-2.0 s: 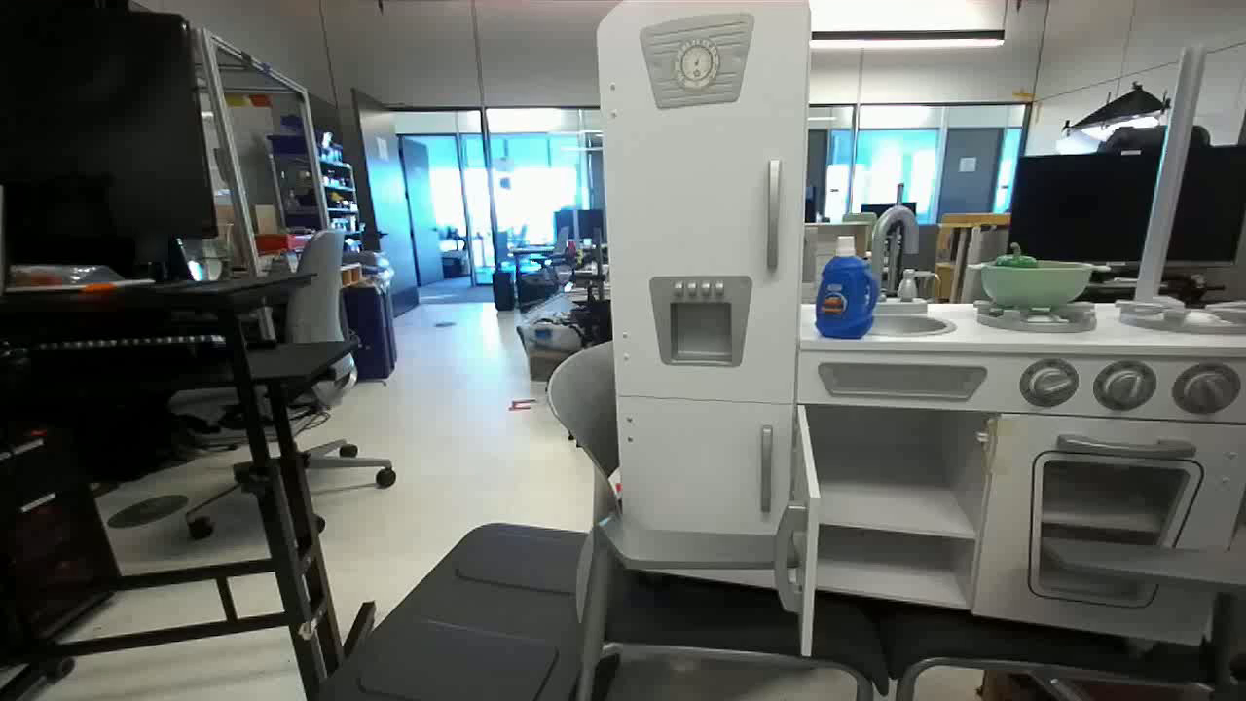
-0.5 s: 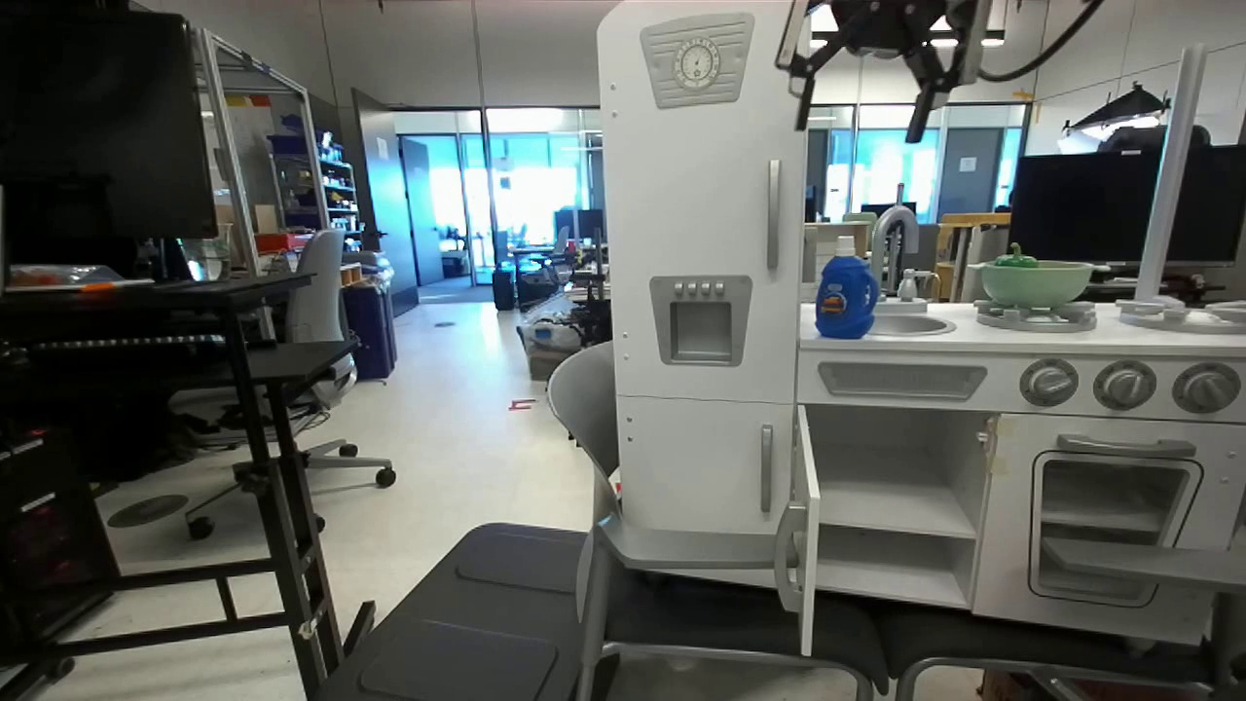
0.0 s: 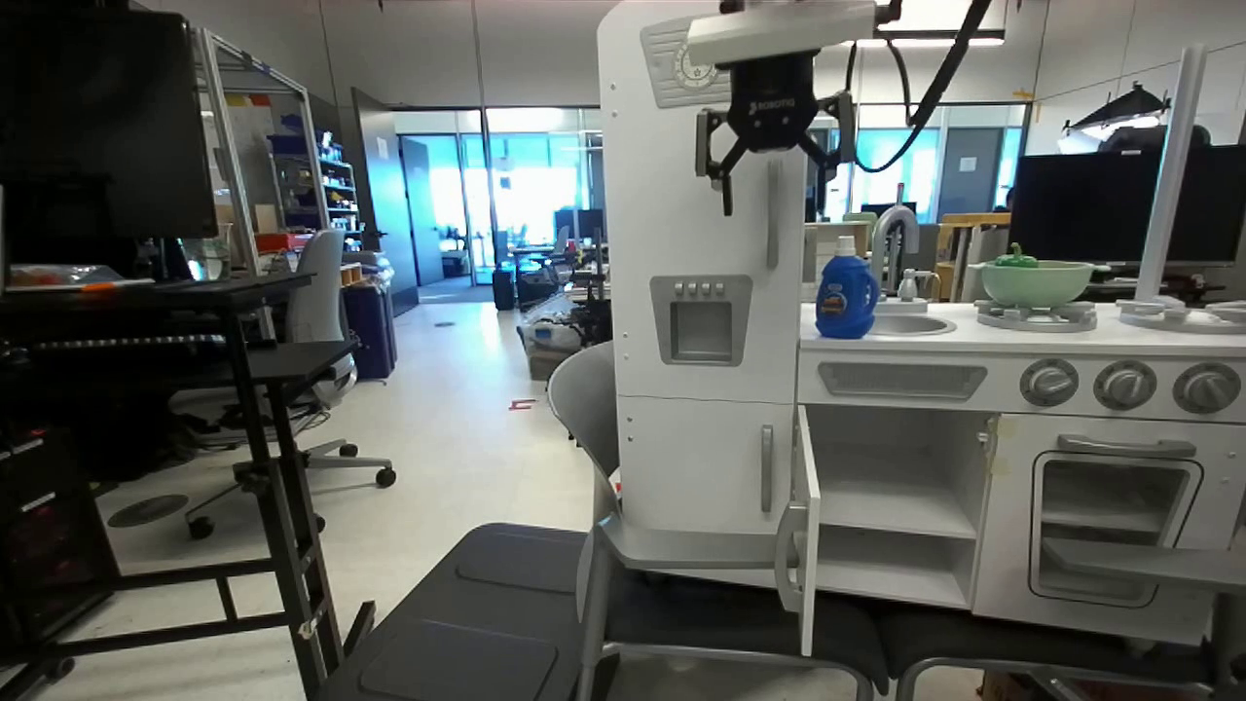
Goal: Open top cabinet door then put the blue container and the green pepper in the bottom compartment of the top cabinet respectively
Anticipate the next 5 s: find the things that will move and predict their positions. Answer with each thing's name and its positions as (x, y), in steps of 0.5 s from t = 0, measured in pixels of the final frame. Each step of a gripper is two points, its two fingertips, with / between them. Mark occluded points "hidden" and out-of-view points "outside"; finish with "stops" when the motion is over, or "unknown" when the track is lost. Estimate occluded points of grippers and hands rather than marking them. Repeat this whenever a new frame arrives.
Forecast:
white cabinet door with dispenser: (705, 203) (705, 203) (705, 203) (705, 203) (705, 203) (703, 203) (699, 205) (695, 206) (666, 212) (640, 216) (602, 218)
gripper: (817, 206)/(734, 213) (803, 220)/(729, 228) (786, 229)/(716, 237) (782, 231)/(713, 243) (799, 225)/(730, 241) (787, 231)/(754, 239) (782, 235)/(767, 238) (767, 239)/(752, 243) (718, 251)/(691, 258) (675, 277)/(603, 295) (672, 233)/(572, 267)

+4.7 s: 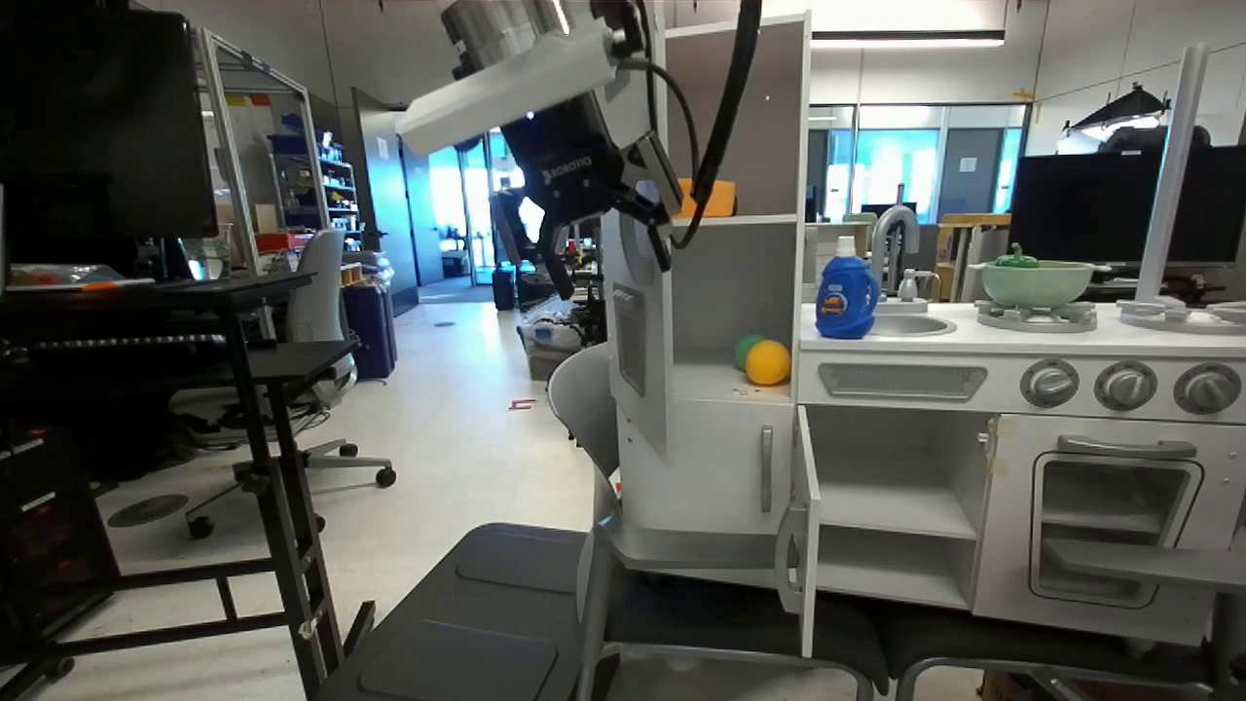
white cabinet door with dispenser: (629, 218) (578, 217) (528, 216) (523, 215) stops
gripper: (664, 267)/(575, 293) (737, 187)/(632, 229) (959, 121)/(859, 171) (1037, 200)/(946, 231) (1040, 252)/(972, 277) (997, 256)/(951, 274) (952, 258)/(912, 266) (919, 272)/(881, 278) (883, 286)/(846, 291) (867, 283)/(830, 287) (845, 288)/(821, 291)

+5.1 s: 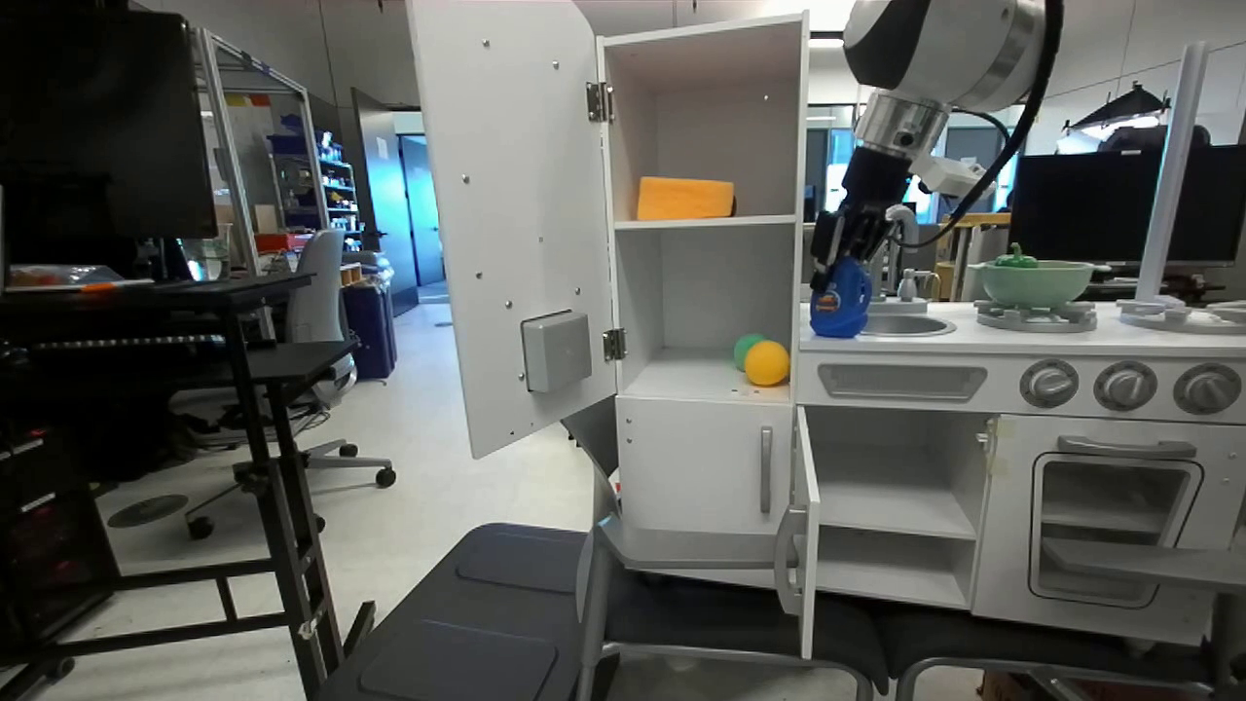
blue detergent bottle: (841, 292) (844, 292) (882, 290) (807, 317) (733, 344) (703, 363) (689, 356) (697, 351) hidden hidden hidden
gripper: (838, 290)/(819, 292) (837, 291)/(820, 294) (870, 290)/(854, 294) (801, 255)/(777, 261) (706, 310)/(675, 325) (710, 358)/(682, 374) (693, 341)/(667, 354) (694, 334)/(670, 349) (717, 329)/(695, 344) (732, 321)/(690, 351) (723, 322)/(677, 354)

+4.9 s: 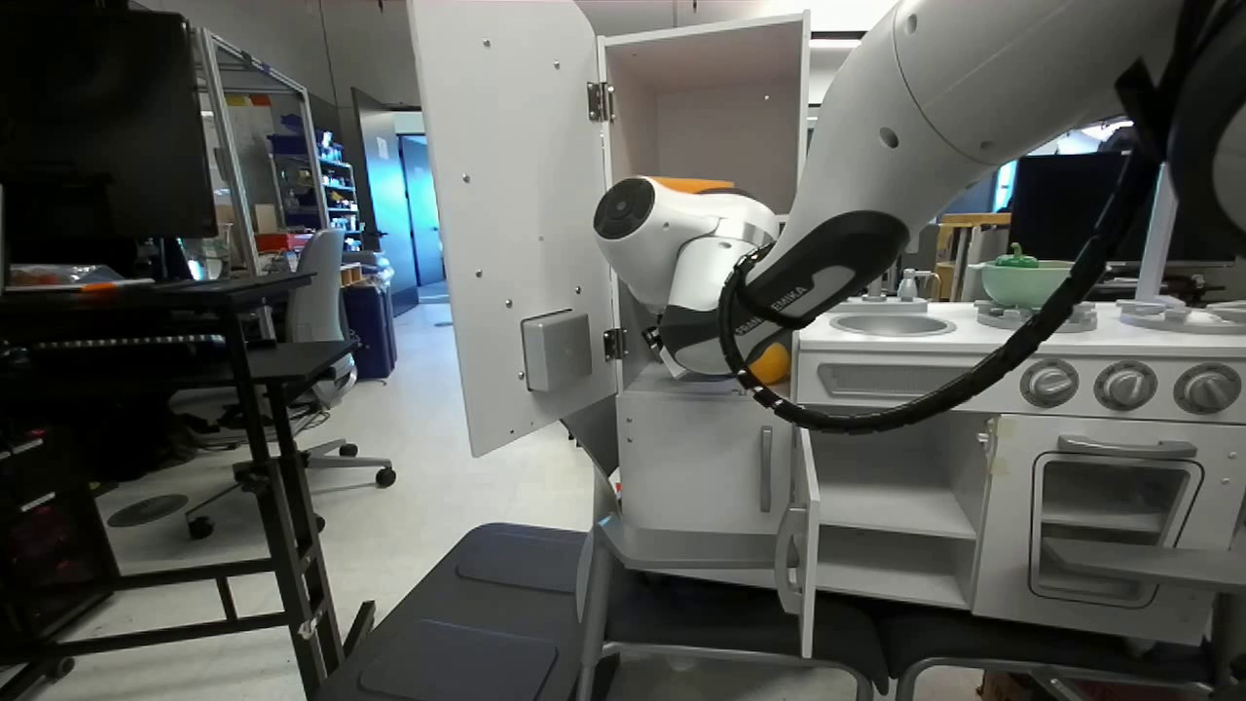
gripper: (726, 321)/(680, 352) (691, 331)/(642, 360) (676, 331)/(628, 362) (708, 294)/(660, 331) (780, 257)/(738, 301) (888, 221)/(833, 265) (1085, 200)/(1000, 234) (1225, 172)/(1114, 188) (1125, 176)/(1031, 171) (1080, 231)/(1000, 221) (1061, 271)/(992, 255)

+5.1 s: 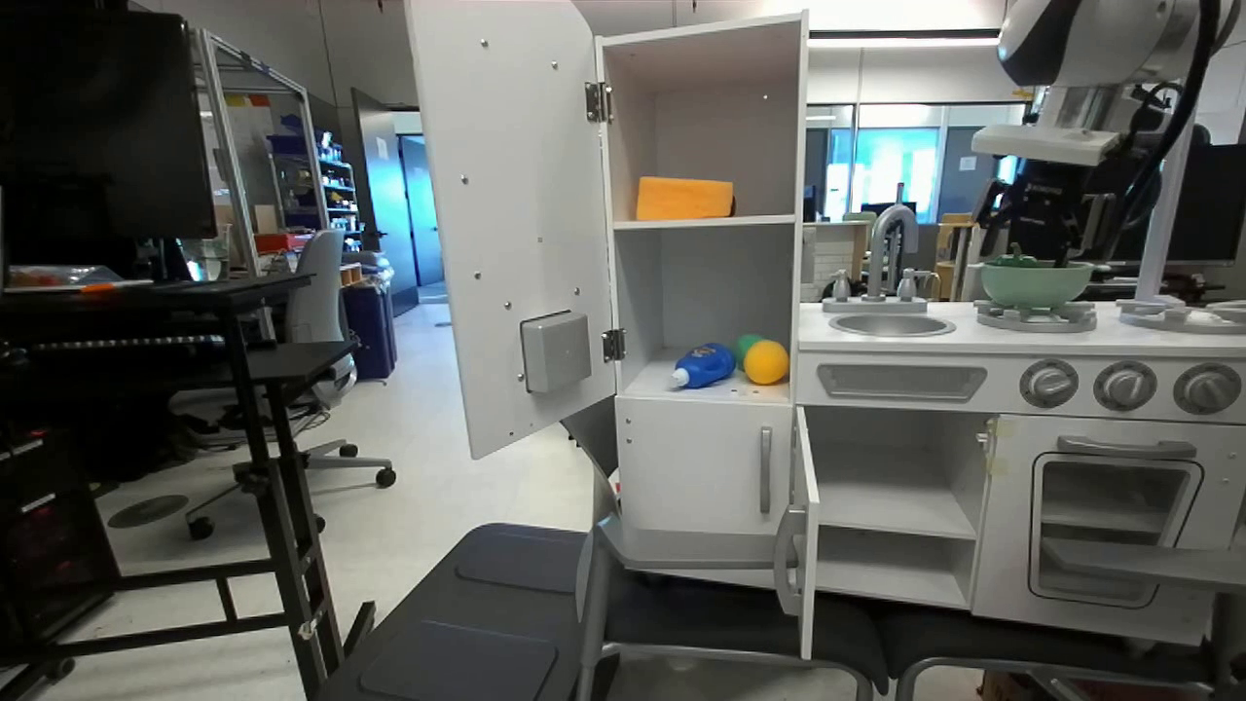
green pepper: (1016, 273) (1016, 273) (1016, 273) (1016, 273) (1017, 273) (1020, 274) (1024, 275) (1033, 275) stops
light green bowl: (1036, 284) (1036, 284) (1036, 284) (1036, 284) (1036, 284) (1041, 285) (1046, 286) (1053, 286) (1059, 286) stops
gripper: (1058, 274)/(990, 257) (1039, 277)/(974, 260) (1034, 279)/(968, 265) (1046, 276)/(978, 263) (1059, 275)/(991, 263) (1062, 276)/(993, 265) (1070, 276)/(999, 265) (1084, 277)/(1009, 267) (1105, 270)/(1027, 261) (1107, 269)/(1028, 260) (1089, 280)/(1012, 271)

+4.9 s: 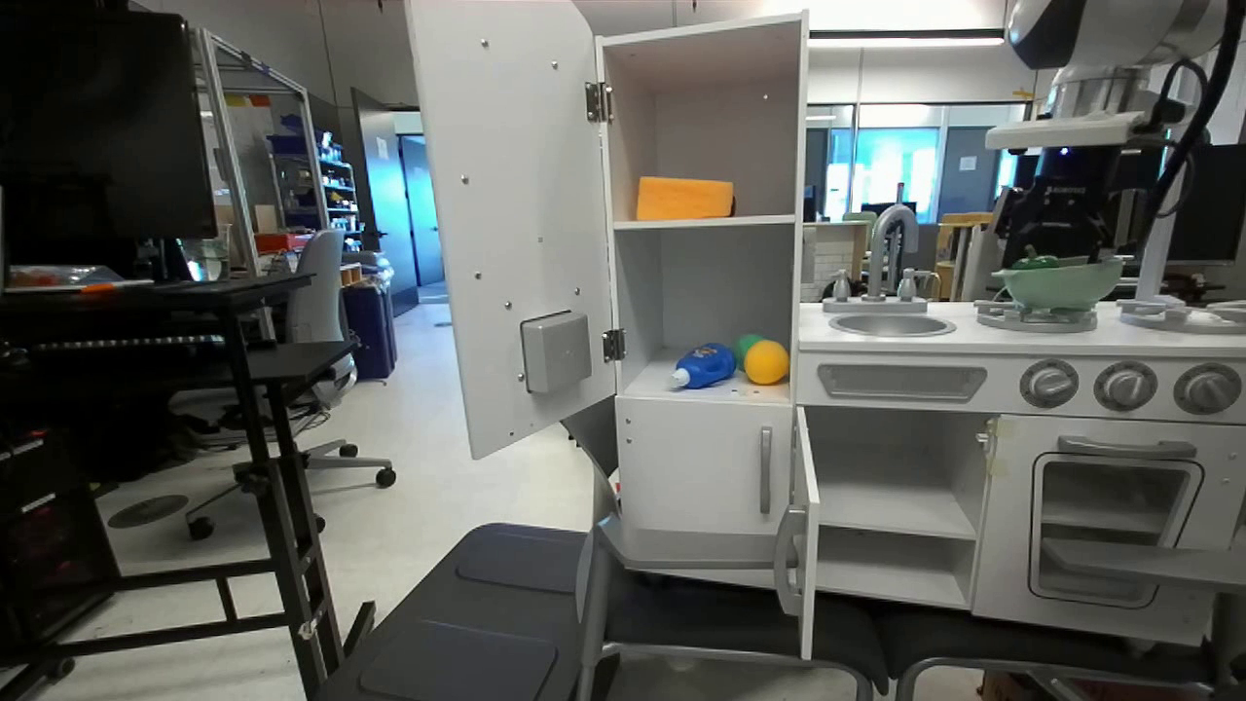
green pepper: (1042, 275) (1043, 276) (1051, 276) (1051, 260) (1040, 207) (921, 213) (793, 272) (764, 305) (746, 313) (730, 322) hidden
gripper: (1091, 279)/(1014, 270) (1088, 281)/(1013, 272) (1072, 287)/(1028, 281) (1071, 275)/(1027, 269) (1070, 209)/(1021, 208) (953, 206)/(901, 208) (810, 263)/(754, 275) (781, 303)/(740, 326) (771, 306)/(739, 326) (741, 315)/(711, 334) (758, 329)/(730, 347)

